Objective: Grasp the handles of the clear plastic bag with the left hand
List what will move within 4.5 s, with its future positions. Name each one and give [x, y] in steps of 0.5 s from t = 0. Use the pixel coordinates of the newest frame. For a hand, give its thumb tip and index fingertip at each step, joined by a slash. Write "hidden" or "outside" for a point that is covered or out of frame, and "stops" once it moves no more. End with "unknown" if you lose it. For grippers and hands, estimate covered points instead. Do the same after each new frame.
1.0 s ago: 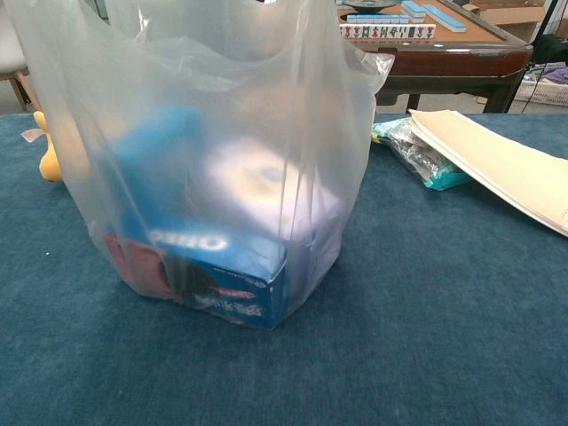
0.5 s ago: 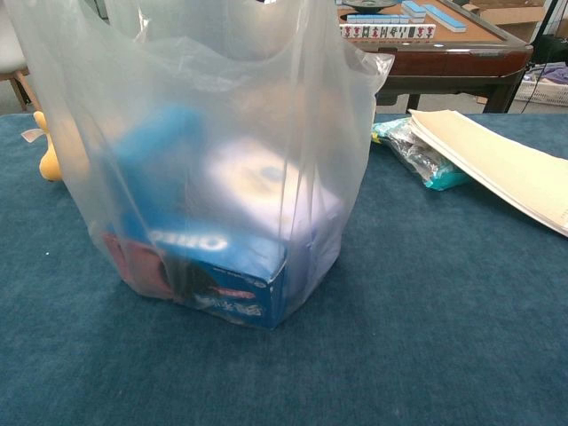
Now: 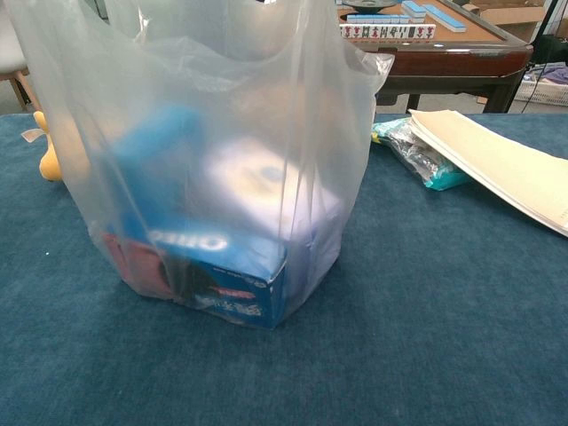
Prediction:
clear plastic bag with groceries: [211, 153] [211, 153] [211, 153] [217, 153] [228, 155] [239, 160] [248, 166] [264, 169] [276, 173] [252, 171]
black five-fingered robot hand: outside outside outside outside [233, 2]/[260, 13] [286, 3]/[327, 21] [345, 3]/[393, 12] [378, 2]/[426, 20] [401, 4]/[438, 5] [304, 29]/[334, 9]

